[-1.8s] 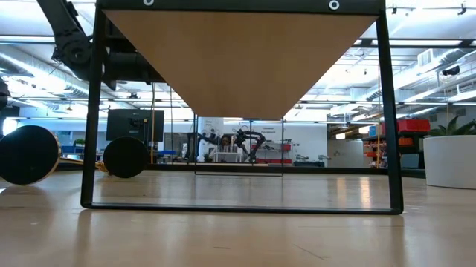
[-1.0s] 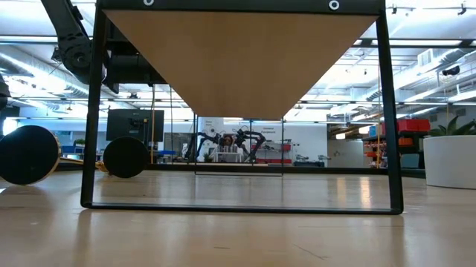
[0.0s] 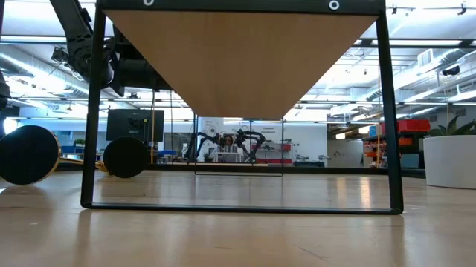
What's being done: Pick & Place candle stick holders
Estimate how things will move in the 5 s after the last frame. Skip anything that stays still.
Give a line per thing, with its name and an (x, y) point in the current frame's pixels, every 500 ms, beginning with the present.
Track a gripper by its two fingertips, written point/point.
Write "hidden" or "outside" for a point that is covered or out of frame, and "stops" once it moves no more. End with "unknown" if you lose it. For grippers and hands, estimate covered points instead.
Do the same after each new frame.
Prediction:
gold candlestick holder with black base: (128, 158) (128, 158) (128, 158) (128, 158) (128, 158) (128, 158) (128, 158) (128, 158) (128, 158) (128, 158) (111, 158)
robot's left gripper: (228, 81)/(228, 81) (228, 83)/(228, 82) (227, 82)/(228, 77) (218, 78)/(218, 71) (185, 84)/(185, 77) (134, 110)/(143, 104) (117, 125)/(131, 116) (110, 154)/(127, 148) (118, 165)/(135, 159) (123, 175)/(139, 170) (129, 174)/(129, 173)

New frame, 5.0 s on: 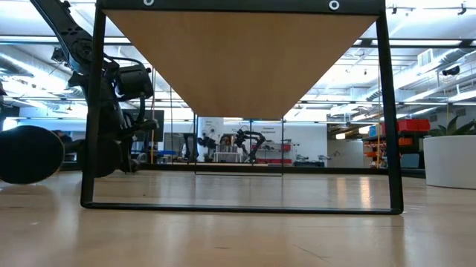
gold candlestick holder with black base: (111, 158) (113, 157) (126, 133) (127, 88) (117, 39) (112, 4) hidden hidden hidden hidden hidden
tall gold candlestick holder with black base: (42, 156) (31, 158) (25, 160) (22, 160) (21, 161) (21, 161) (21, 161) (24, 160) (28, 159) (32, 158) (37, 157)
robot's left gripper: (129, 174)/(129, 173) (134, 172)/(134, 172) (160, 144)/(160, 144) (164, 87)/(164, 86) (162, 17)/(162, 17) outside outside outside outside outside outside

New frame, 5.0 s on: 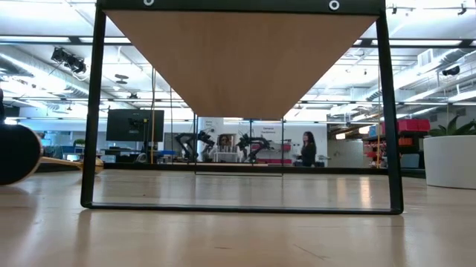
tall gold candlestick holder with black base: (37, 157) (40, 157) (39, 157) (34, 158) (30, 158) (26, 159) stops

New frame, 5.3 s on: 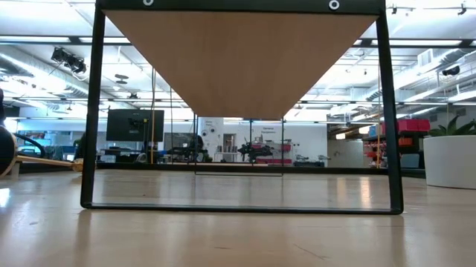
robot's right gripper: outside outside outside outside outside outside outside (255, 3)/(255, 3) (251, 12)/(251, 12) (251, 14)/(251, 14) (250, 13)/(251, 18)

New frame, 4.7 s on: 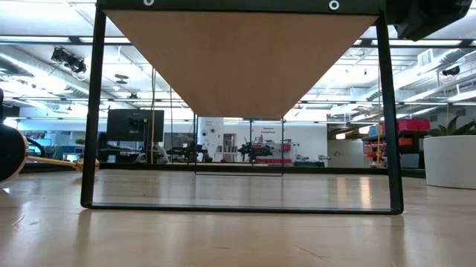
tall gold candlestick holder with black base: (31, 158) (31, 158) (31, 158) (31, 158) (31, 158) (31, 158) (31, 158) (31, 158) (30, 158) (29, 158) (21, 161)
robot's left gripper: outside outside outside outside outside (109, 18)/outside (53, 79)/(69, 67) (45, 129)/(65, 120) (44, 161)/(67, 154) (47, 178)/(69, 171) (51, 178)/(52, 178)
robot's right gripper: (250, 15)/(251, 16) (248, 9)/(252, 20) (253, 4)/(258, 22) outside/(287, 18) outside/(329, 12) outside outside outside stops

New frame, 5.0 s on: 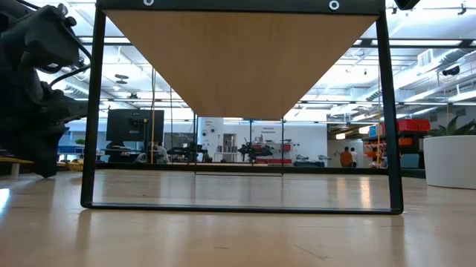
tall gold candlestick holder with black base: (21, 161) (41, 137) (83, 68) (109, 27) hidden hidden hidden hidden hidden hidden hidden
robot's left gripper: (51, 178)/(52, 178) (86, 150)/(86, 150) (145, 66)/(145, 66) outside outside outside outside outside outside outside outside

